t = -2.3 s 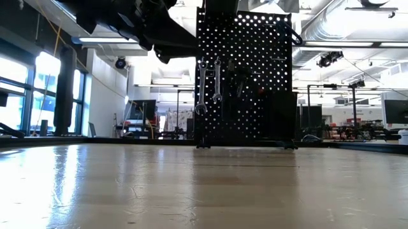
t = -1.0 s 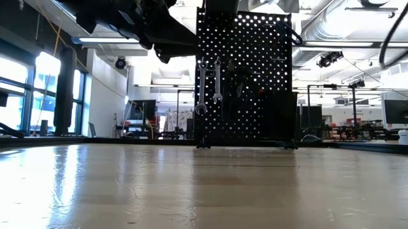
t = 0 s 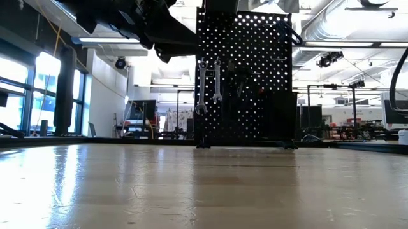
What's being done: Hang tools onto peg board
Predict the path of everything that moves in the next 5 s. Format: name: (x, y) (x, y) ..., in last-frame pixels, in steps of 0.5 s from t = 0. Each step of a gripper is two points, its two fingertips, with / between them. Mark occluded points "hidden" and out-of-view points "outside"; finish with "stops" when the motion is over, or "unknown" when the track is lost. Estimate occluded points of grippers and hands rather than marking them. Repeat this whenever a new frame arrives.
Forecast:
black spirit level: hidden hidden (394, 160) (394, 160) (394, 160) (392, 160) (389, 160) (385, 160) (374, 143) (333, 74) (284, 31)
robot's left gripper: (202, 51)/(199, 42) (204, 46)/(201, 37) (204, 47)/(202, 38) (207, 67)/(206, 60) (220, 74)/(218, 67) (220, 74)/(218, 66) (221, 71)/(220, 63) (218, 77)/(216, 70) (225, 61)/(225, 52) (231, 18)/(232, 2) (229, 9)/outside
robot's right gripper: outside outside outside outside outside outside outside outside outside (362, 78)/(362, 78) (281, 38)/(289, 37)

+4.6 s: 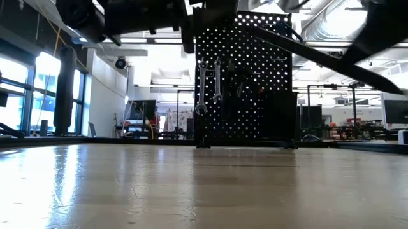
black spirit level: (324, 59) (274, 24) (245, 20) (232, 25) (228, 32) (226, 31) (228, 24) (235, 18) (237, 7) stops
robot's left gripper: (231, 11)/outside (228, 2)/outside outside outside outside outside outside outside outside outside outside
robot's right gripper: (338, 71)/(341, 70) (274, 34)/(282, 33) (240, 27)/(250, 26) (231, 45)/(240, 40) (229, 49)/(239, 43) (229, 34)/(245, 30) outside outside outside outside outside

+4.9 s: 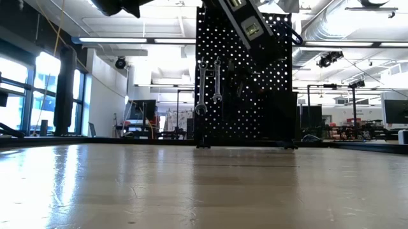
black spirit level: (237, 4) (238, 3) (258, 3) (296, 1) (326, 2) (339, 3) (337, 4) (337, 6) (327, 22) (307, 34) (289, 45)
robot's left gripper: outside outside outside outside (220, 5)/outside (207, 25)/(200, 11) (205, 26)/(197, 12) (205, 26)/(197, 11) (205, 23)/(197, 8) (205, 25)/(197, 9) (204, 28)/(196, 13)
robot's right gripper: outside outside outside outside outside outside outside outside outside (301, 9)/(301, 9) (287, 20)/(286, 21)

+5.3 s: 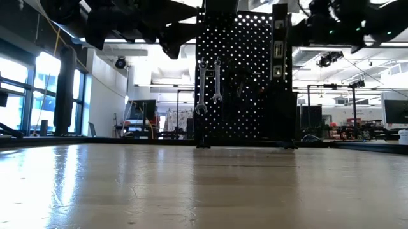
black spirit level: (279, 49) (273, 58) (274, 61) (276, 70) (278, 79) (279, 89) (278, 95) stops
robot's left gripper: (204, 29)/(196, 14) (202, 33)/(194, 18) (202, 34)/(193, 19) (202, 33)/(193, 18) (202, 32)/(193, 17) (202, 31)/(193, 16) (202, 32)/(193, 16) (202, 31)/(192, 15) (201, 28)/(190, 12) (198, 30)/(187, 14) (199, 30)/(187, 13)
robot's right gripper: (273, 31)/(273, 31) (266, 43)/(266, 43) (268, 52)/(268, 54) (271, 44)/(271, 45) (274, 47)/(274, 47) (270, 56)/(269, 58) (271, 50)/(271, 53) (292, 13)/(290, 18) outside/(306, 4) outside/(308, 2) outside/(305, 5)

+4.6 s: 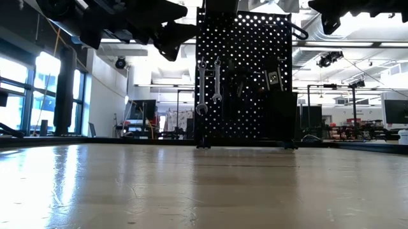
robot's left gripper: (199, 30)/(187, 14) (199, 30)/(187, 13) (198, 31)/(186, 14) (198, 31)/(186, 14) (198, 30)/(186, 14) (197, 30)/(185, 13) (196, 28)/(183, 9) (195, 28)/(182, 10) (194, 28)/(181, 10) (221, 52)/(212, 34) (247, 57)/(239, 40)
robot's right gripper: outside/(308, 3) outside/(301, 7) outside/(298, 11) (329, 8)/(314, 29) (337, 39)/(322, 58) (392, 68)/(370, 90) outside/(404, 125) outside outside/(397, 108) outside outside

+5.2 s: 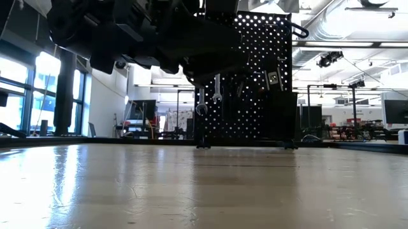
robot's left gripper: (247, 58)/(239, 41) (247, 59)/(240, 42) (246, 60)/(239, 43) (246, 60)/(239, 44) (246, 60)/(239, 44) (246, 59)/(239, 43) (246, 59)/(239, 43) (246, 60)/(239, 44) (242, 74)/(234, 59) (243, 79)/(237, 67) (240, 90)/(236, 80)
robot's right gripper: outside outside outside outside outside outside outside outside (300, 28)/(300, 28) outside outside

